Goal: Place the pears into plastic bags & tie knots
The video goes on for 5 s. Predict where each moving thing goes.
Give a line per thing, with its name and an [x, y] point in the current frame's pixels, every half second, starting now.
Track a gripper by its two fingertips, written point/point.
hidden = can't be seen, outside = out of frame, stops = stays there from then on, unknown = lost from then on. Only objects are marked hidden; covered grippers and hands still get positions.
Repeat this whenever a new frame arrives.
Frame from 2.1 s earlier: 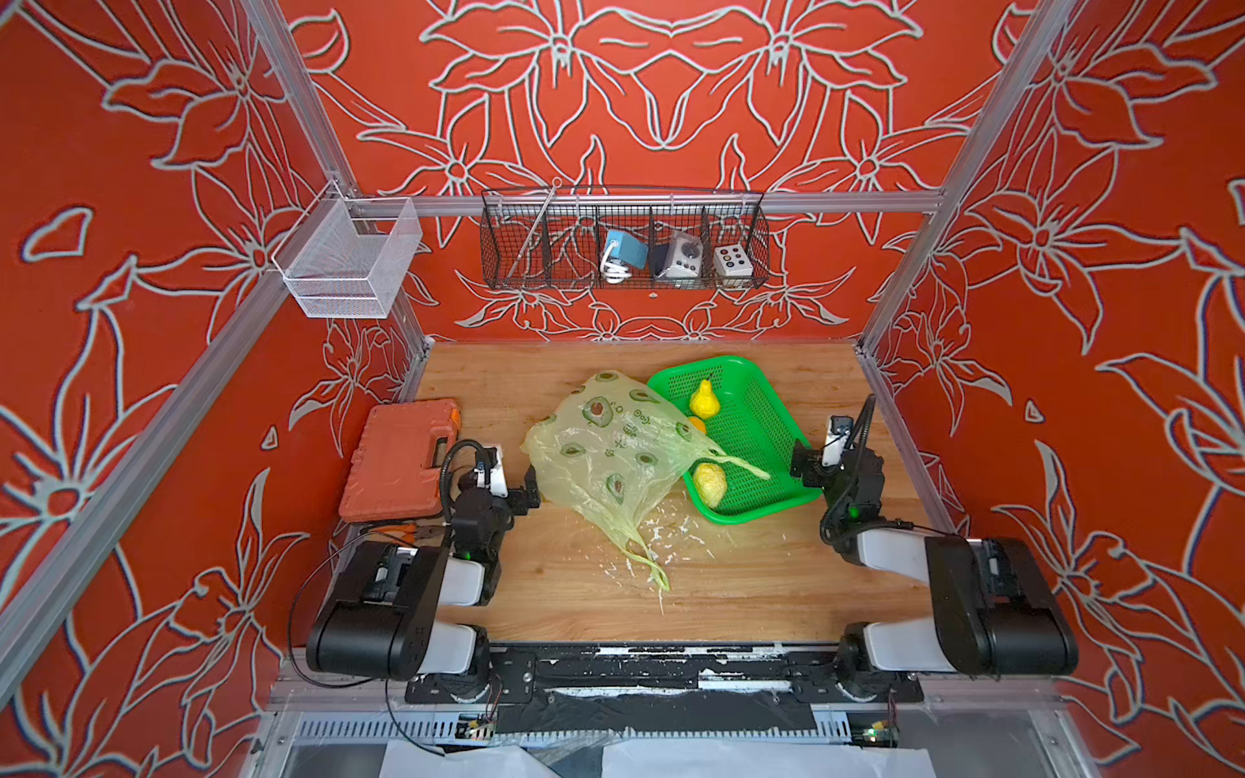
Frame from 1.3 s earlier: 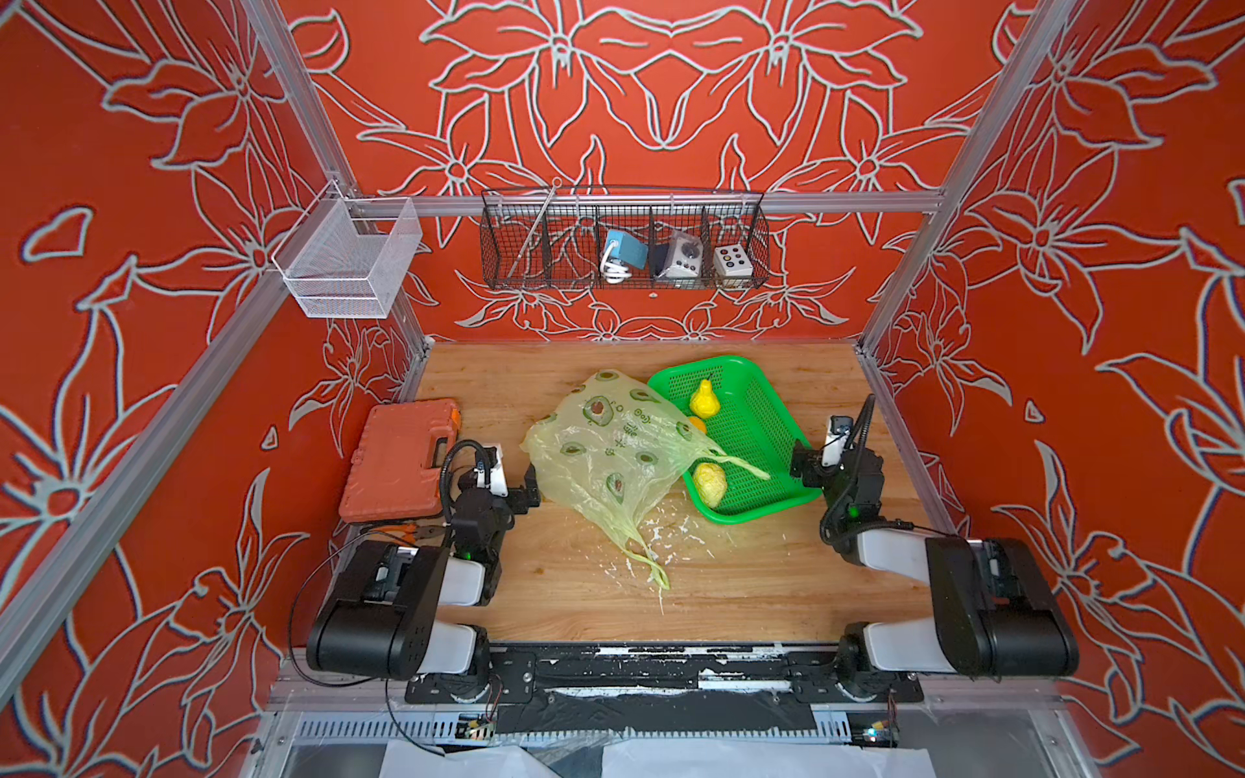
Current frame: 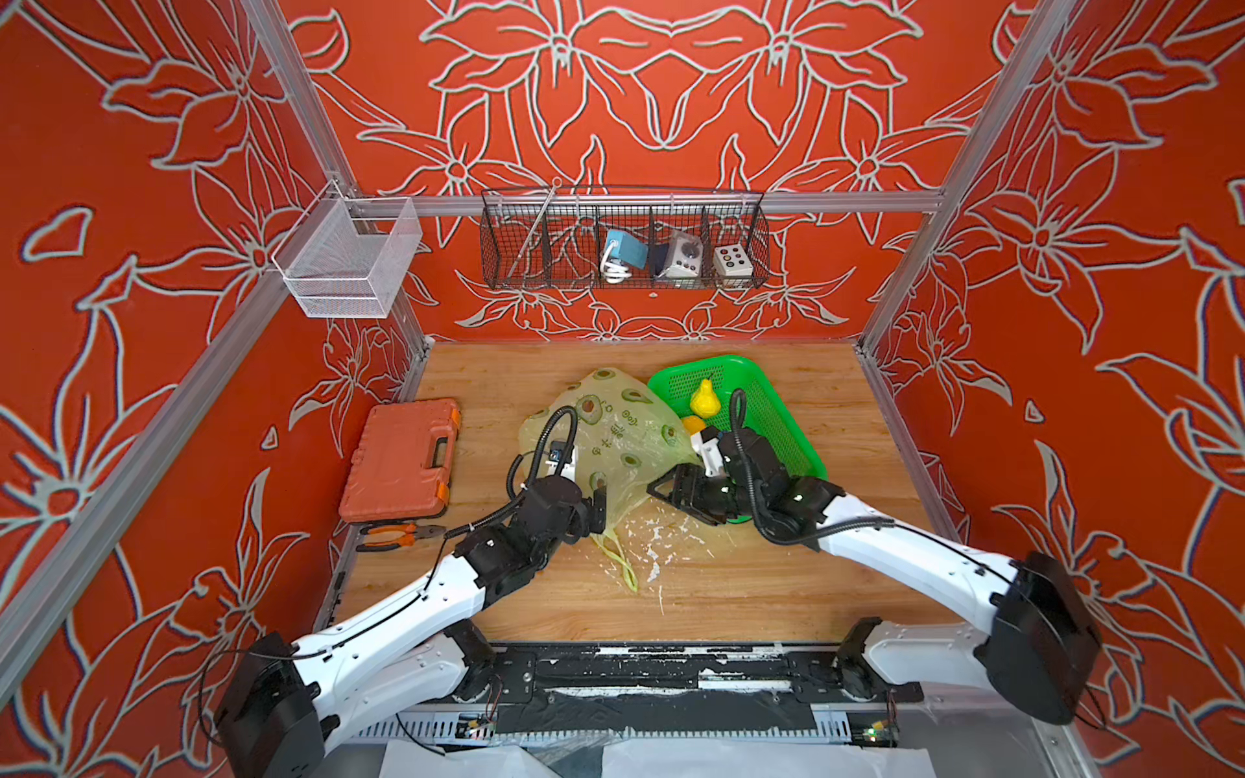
yellow-green plastic bag: [611, 449] [611, 449] [611, 449] [610, 448] [608, 446] [606, 444] [604, 442] [597, 428] [596, 424] [593, 422] [601, 410]
robot's left gripper: [555, 480]/[603, 489] [526, 489]/[575, 488] [525, 492]/[575, 491] [529, 490]/[579, 490] [534, 488]/[583, 489] [538, 487]/[587, 489] [540, 490]/[588, 494] [559, 486]/[602, 501] [595, 462]/[632, 482] [597, 465]/[609, 472] [616, 412]/[618, 412]
robot's right gripper: [649, 489]/[672, 501] [623, 477]/[646, 491] [622, 470]/[645, 484] [623, 473]/[645, 489] [621, 472]/[641, 489] [611, 478]/[630, 495] [610, 476]/[629, 494] [615, 434]/[631, 452] [678, 404]/[693, 425] [692, 423]/[709, 442] [676, 424]/[691, 442]

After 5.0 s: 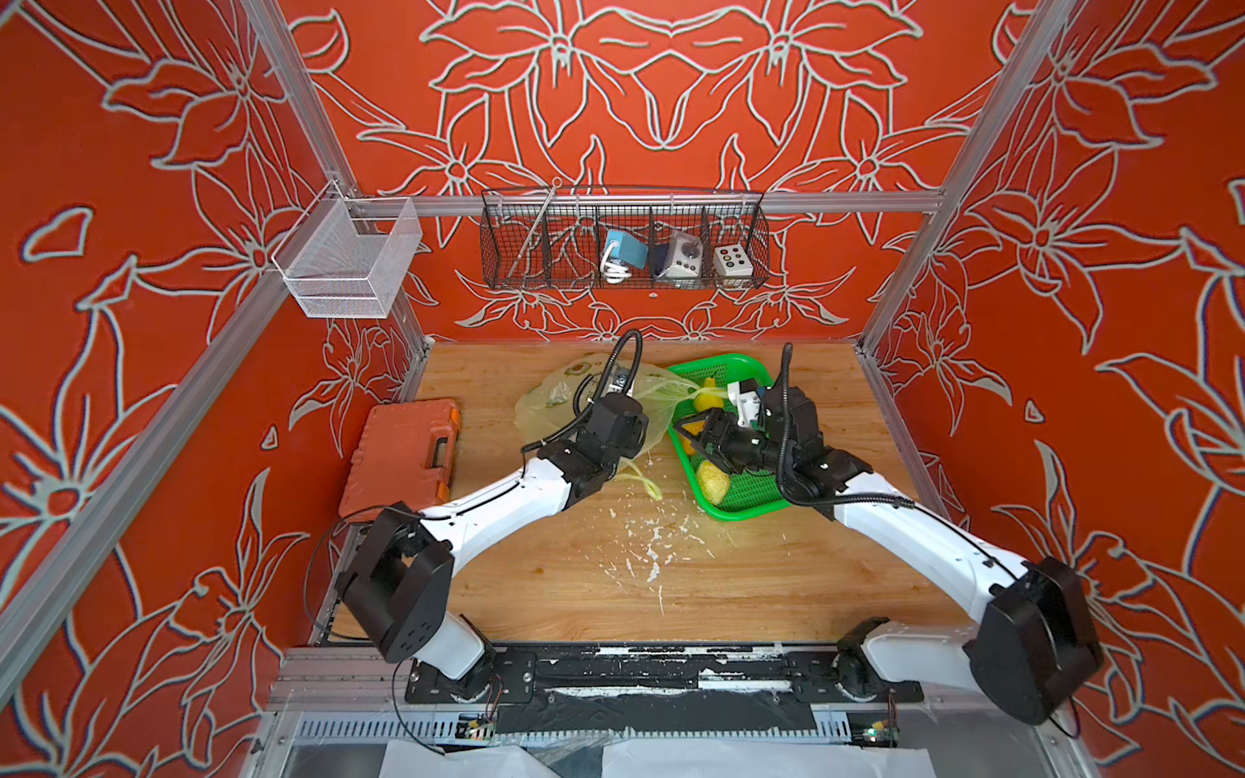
yellow-green plastic bag: [601, 410] [605, 424] [613, 430] [615, 430] [615, 430] [615, 432] [612, 438] stops
pale yellow pear: [712, 480] [712, 480] [712, 480] [712, 479] [716, 473] [728, 459] [713, 482] [646, 445] [622, 463] stops
robot's right gripper: [676, 424]/[691, 442] [673, 414]/[689, 433] [726, 461]/[756, 476] [715, 473]/[746, 481] [697, 479]/[725, 484] [721, 463]/[738, 466] [705, 486]/[721, 488] [639, 447]/[657, 448] [639, 436]/[666, 437] [724, 435]/[754, 448] [683, 422]/[710, 436]

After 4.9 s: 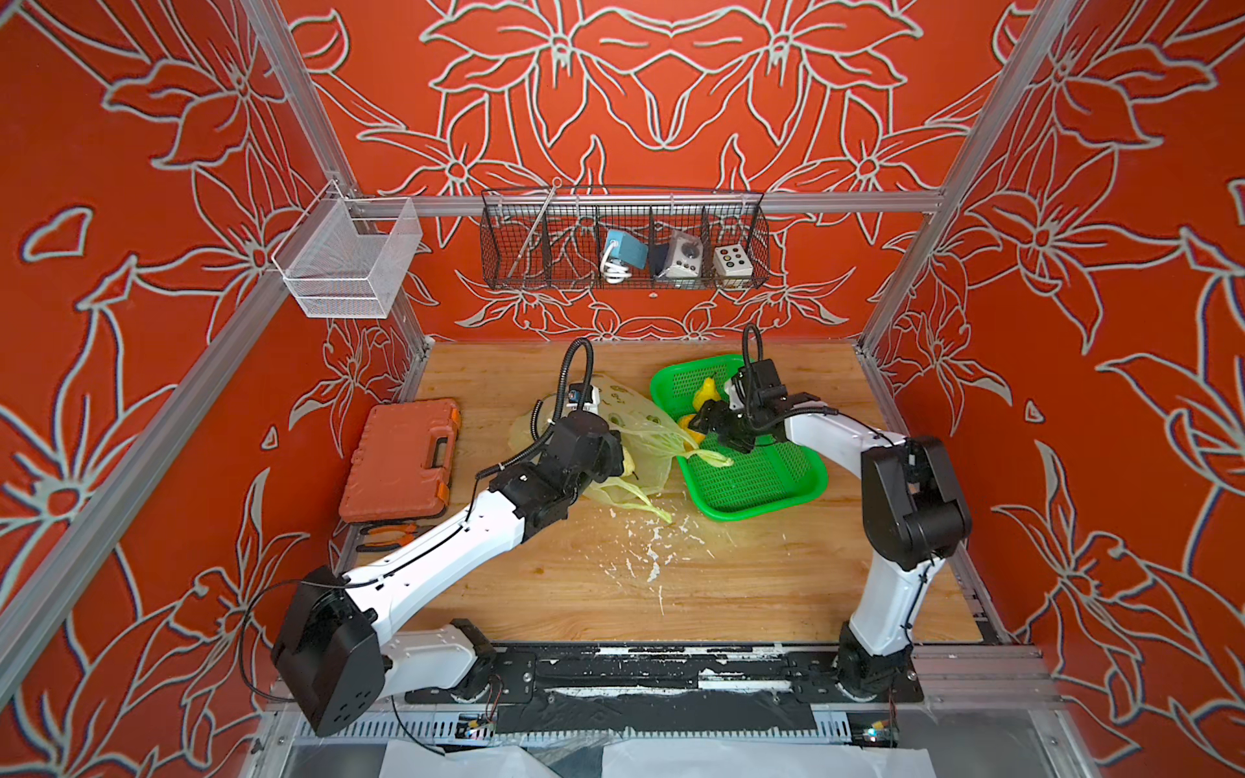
orange pear: [691, 432] [691, 432] [724, 460] [686, 485] [635, 468] [615, 490] stops
bright yellow pear: [706, 395] [704, 397] [706, 398] [706, 399] [706, 399] hidden [706, 399] [706, 401] [713, 407] [716, 420] [654, 477]
robot's right gripper: [690, 426]/[717, 440] [675, 423]/[694, 434] [713, 440]/[734, 449] [674, 480]/[695, 484] [613, 450]/[637, 454] [640, 428]/[666, 434] [713, 378]/[743, 392] [699, 384]/[727, 394] [703, 397]/[715, 401] [714, 413]/[727, 416] [648, 465]/[662, 467]

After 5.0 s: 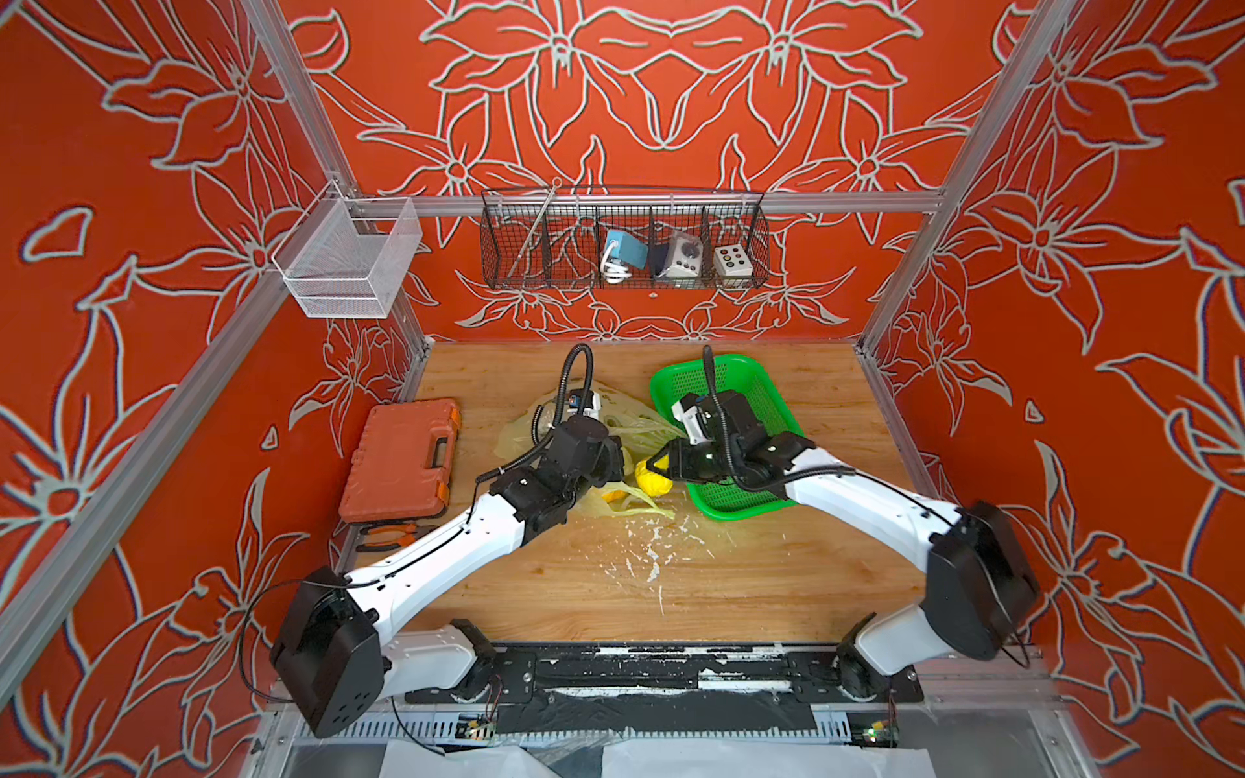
orange pear: [615, 490] [615, 490] [615, 490] [615, 490] [615, 490] hidden hidden hidden hidden [636, 459] [639, 456]
bright yellow pear: [654, 477] [626, 457] [646, 471] [646, 471] [646, 471] hidden hidden [640, 469] [643, 469] [649, 463] [657, 461]
robot's left gripper: [612, 440]/[613, 440] [609, 443]/[611, 443] [609, 444]/[610, 443] [607, 447]/[608, 447] [601, 447]/[613, 447] [644, 441]/[681, 456] [652, 485]/[684, 518] [646, 487]/[671, 522] [658, 499]/[659, 499] [624, 413]/[625, 413] [588, 415]/[590, 415]
robot's right gripper: [648, 465]/[662, 467] [602, 439]/[629, 442] [681, 430]/[706, 429] [687, 449]/[717, 450] [690, 441]/[690, 441] [689, 441]/[690, 441] [690, 440]/[691, 440] [691, 439]/[691, 439] [692, 438]/[692, 438] [708, 392]/[709, 392] [728, 384]/[760, 387]

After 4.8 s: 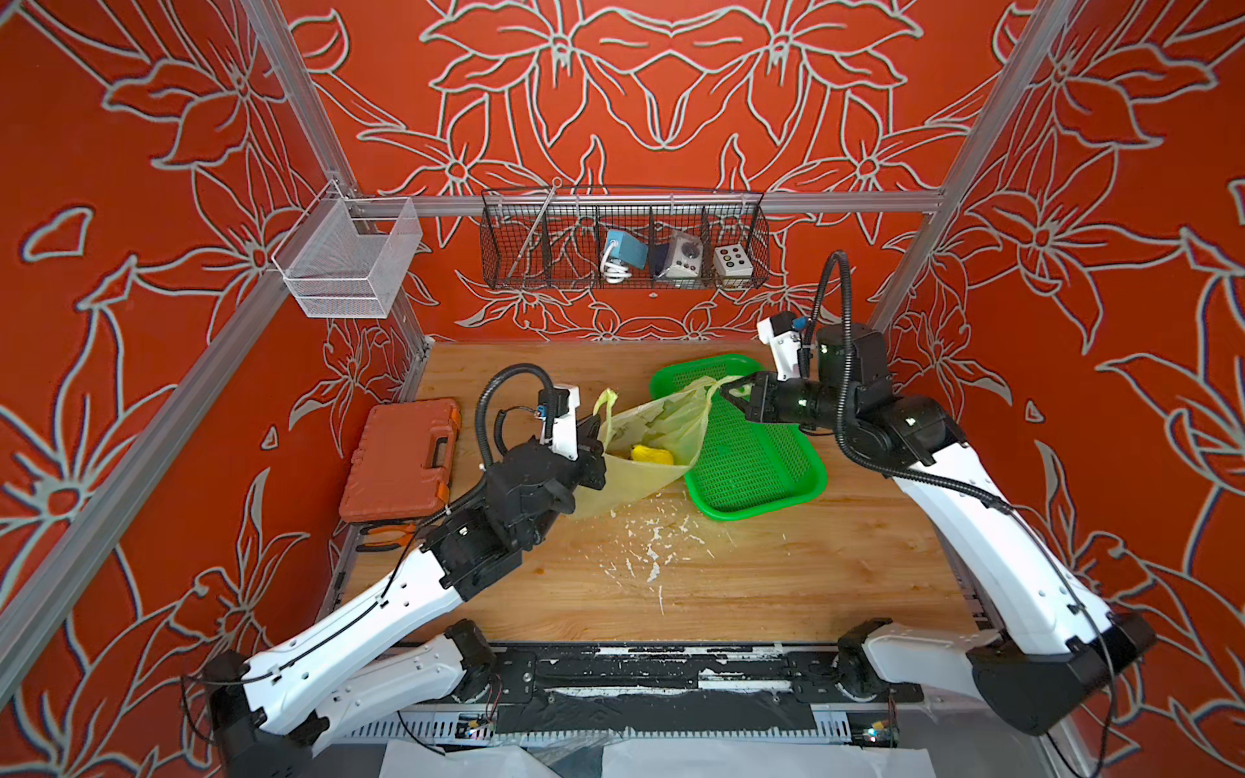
bright yellow pear: [659, 459] [654, 465] [654, 465] [654, 466] [653, 468] [651, 474] stops
robot's left gripper: [597, 416]/[598, 417] [595, 409]/[596, 410] [606, 411]/[607, 411] [613, 408]/[614, 409] [617, 407]/[618, 407] [602, 395]/[627, 406] [599, 367]/[637, 383] [620, 398]/[625, 400] [616, 399]/[617, 400] stops
robot's right gripper: [721, 390]/[723, 390] [719, 352]/[745, 348] [615, 395]/[632, 382] [604, 399]/[616, 389] [608, 396]/[614, 392] [616, 377]/[616, 376] [617, 371]/[617, 371] [617, 369]/[617, 368] [651, 344]/[672, 337] [699, 402]/[725, 388] [674, 400]/[695, 387]

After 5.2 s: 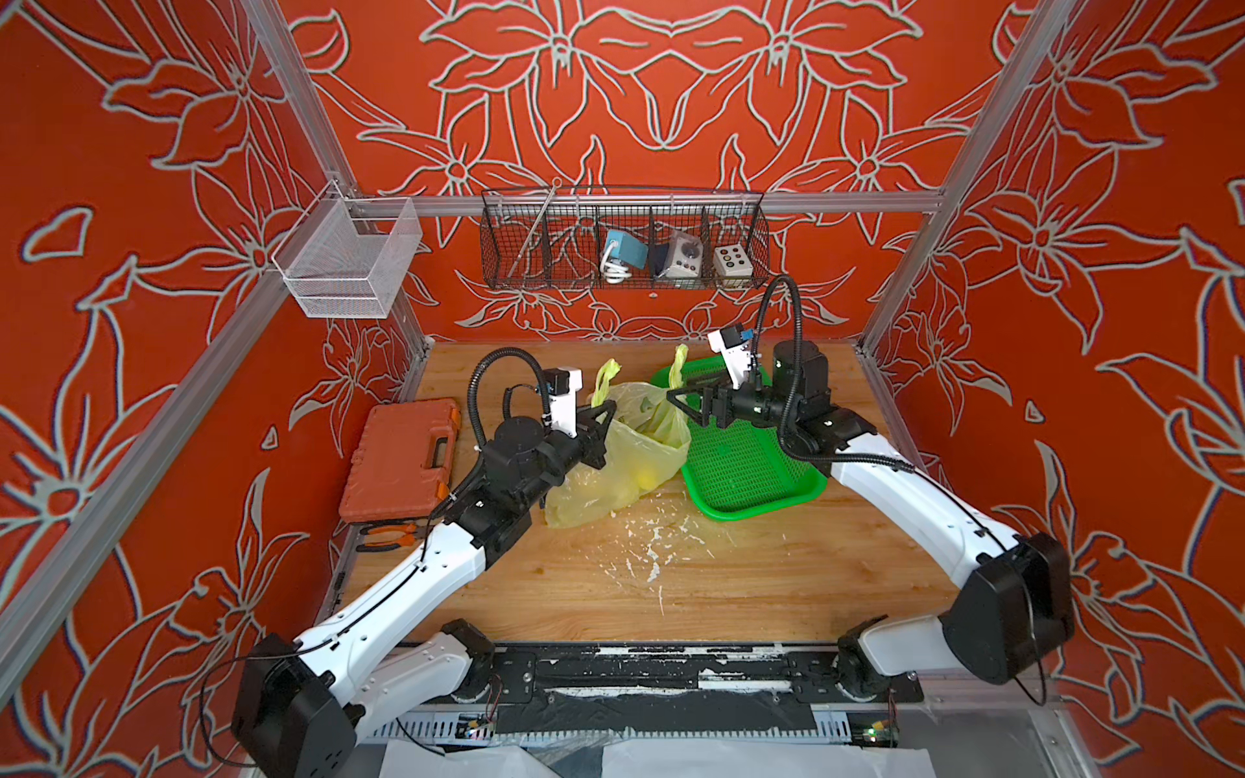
yellow-green plastic bag: [615, 453] [619, 471] [617, 473] [615, 475] [613, 477] [613, 477] [613, 478] [613, 478] [615, 473] [616, 469] [617, 463]
bright yellow pear: [644, 478] [630, 508] [628, 512] [624, 515] [621, 517] [621, 517] [621, 517] [622, 516] [632, 508] [642, 501] [648, 494]
robot's left gripper: [614, 404]/[616, 405] [615, 405]/[616, 405] [607, 393]/[608, 393] [625, 398]/[626, 398] [636, 410]/[636, 410] [627, 423]/[641, 433] [610, 420]/[638, 439] [597, 418]/[623, 431] [598, 437]/[621, 451] [604, 424]/[619, 430] [617, 404]/[617, 404]
robot's right gripper: [668, 394]/[687, 383] [668, 381]/[669, 381] [686, 398]/[687, 398] [654, 435]/[655, 434] [649, 433]/[649, 432] [649, 430]/[650, 429] [646, 429]/[646, 428] [647, 422]/[648, 421] [646, 421]/[647, 420] [670, 390]/[670, 390] [664, 390]/[686, 378]

